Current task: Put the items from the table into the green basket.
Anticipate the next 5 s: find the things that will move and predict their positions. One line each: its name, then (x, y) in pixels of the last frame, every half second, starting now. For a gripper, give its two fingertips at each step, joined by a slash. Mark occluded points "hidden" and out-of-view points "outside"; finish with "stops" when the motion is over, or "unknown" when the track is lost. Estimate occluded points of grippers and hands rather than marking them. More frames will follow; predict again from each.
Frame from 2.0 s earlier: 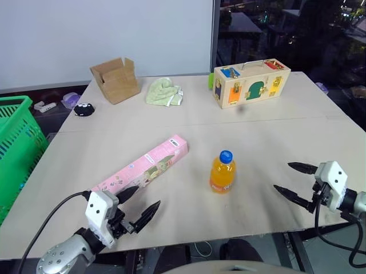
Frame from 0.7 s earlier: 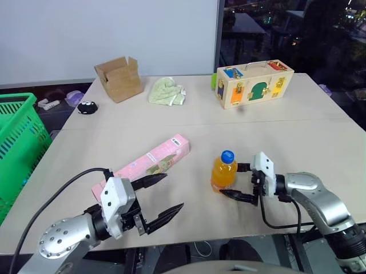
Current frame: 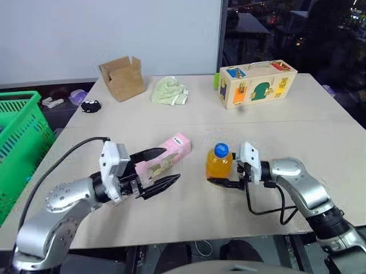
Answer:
orange drink bottle with blue cap: (219, 166) (224, 169) (220, 170) (215, 170) (209, 171) (178, 137) (50, 99) hidden hidden hidden hidden
long pink box: (144, 170) (143, 170) (138, 173) (131, 176) (122, 181) (121, 180) (136, 174) (147, 169) (149, 168) (146, 169) (144, 169)
left gripper: (167, 150)/(181, 175) (186, 157)/(199, 183) (197, 159)/(209, 185) (209, 157)/(219, 184) (217, 159)/(226, 181) (181, 127)/(197, 140) (42, 87)/(62, 84) outside outside outside outside
right gripper: (213, 156)/(206, 179) (219, 161)/(211, 186) (227, 164)/(218, 190) (243, 167)/(233, 194) (256, 168)/(245, 196) (240, 147)/(232, 179) (190, 115)/(183, 146) (160, 101)/(152, 134) (148, 97)/(137, 130) (145, 102)/(136, 138) (160, 109)/(152, 142)

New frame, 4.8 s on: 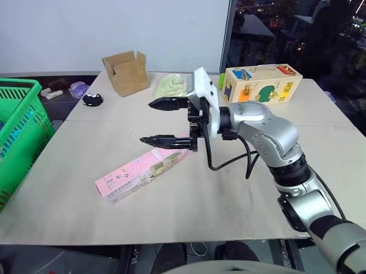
orange drink bottle with blue cap: hidden hidden hidden hidden hidden hidden hidden hidden (43, 149) (30, 161) (18, 174)
long pink box: (145, 169) (141, 170) (141, 170) (140, 172) (137, 173) (126, 151) hidden hidden hidden hidden (7, 135)
left gripper: outside (59, 102)/(88, 107) (91, 135)/(112, 149) (122, 168)/(136, 189) (120, 175)/(132, 193) (109, 163)/(129, 174) outside outside outside outside (124, 113)/(149, 121)
right gripper: (148, 104)/(140, 139) (179, 115)/(172, 145) (197, 131)/(192, 161) (212, 146)/(208, 176) (212, 150)/(208, 180) (197, 134)/(192, 167) (175, 115)/(166, 147) (152, 97)/(141, 128) (144, 87)/(130, 116) (176, 96)/(161, 122) (208, 105)/(192, 127)

